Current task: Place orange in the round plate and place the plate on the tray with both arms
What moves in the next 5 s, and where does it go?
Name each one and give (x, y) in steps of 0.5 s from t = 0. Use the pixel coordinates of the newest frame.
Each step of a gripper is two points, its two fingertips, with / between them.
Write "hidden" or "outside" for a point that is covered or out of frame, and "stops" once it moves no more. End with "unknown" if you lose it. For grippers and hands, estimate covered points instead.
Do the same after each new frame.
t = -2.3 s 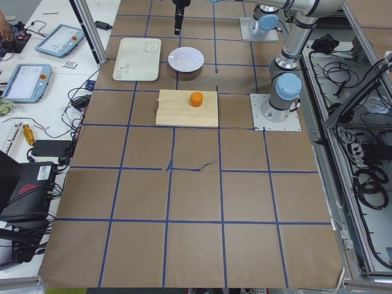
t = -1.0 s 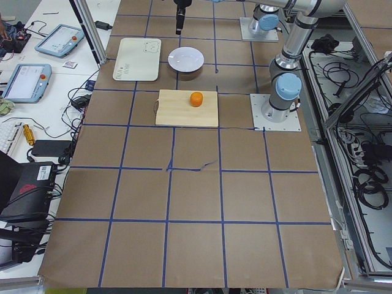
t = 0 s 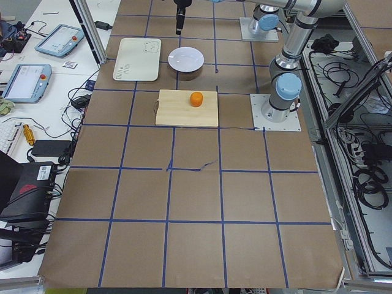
orange: (196, 99) (196, 99) (196, 99) (196, 99) (196, 99) (197, 99) (194, 92) (187, 78) (180, 65) (179, 60) (180, 60)
robot's left gripper: (179, 36)/(179, 24) (178, 40)/(179, 28) (189, 68)/(188, 56) (201, 93)/(200, 82) (202, 100)/(201, 88) (199, 104)/(199, 92) (199, 104)/(199, 95) (189, 85)/(188, 76) (183, 66)/(180, 59) (188, 64)/(184, 57) (188, 62)/(184, 53)
robot's right gripper: outside outside outside outside (177, 0)/outside (177, 0)/outside outside outside (177, 1)/outside (180, 7)/outside (181, 15)/(182, 8)

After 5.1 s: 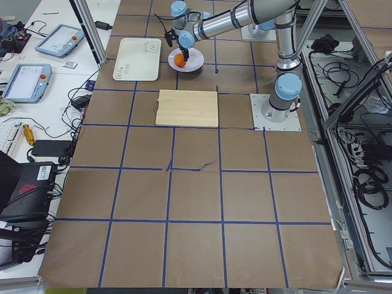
orange: (180, 60) (181, 60) (181, 60) (182, 60) (183, 60) (183, 60) (183, 60) (183, 58) (178, 52) (155, 49) (139, 50)
white round plate: (186, 59) (186, 59) (186, 59) (186, 59) (186, 59) (186, 60) (186, 60) (183, 57) (172, 50) (149, 48) (135, 48)
robot's left gripper: (187, 61)/(183, 52) (174, 55)/(172, 44) (170, 45)/(170, 32) (179, 42)/(180, 30) (187, 45)/(188, 34) stops
robot's right gripper: (182, 15)/(182, 8) (183, 23)/(183, 17) (185, 34)/(186, 29) (188, 46)/(189, 43) (190, 51)/(190, 49) (189, 55)/(189, 53) (188, 57)/(189, 56) (186, 54)/(186, 54) (176, 46)/(177, 46) (155, 44)/(155, 44) (139, 45)/(139, 45)

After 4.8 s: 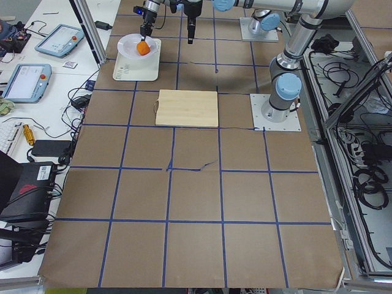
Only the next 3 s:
orange: (143, 48) (134, 53) (129, 57) (135, 56) (138, 55) stops
white round plate: (137, 47) (134, 50) (132, 53) stops
robot's right gripper: (143, 45)/(144, 45) (139, 47)/(140, 47) (137, 45)/(141, 45) (137, 33)/(142, 29) (146, 16)/(148, 9) outside outside

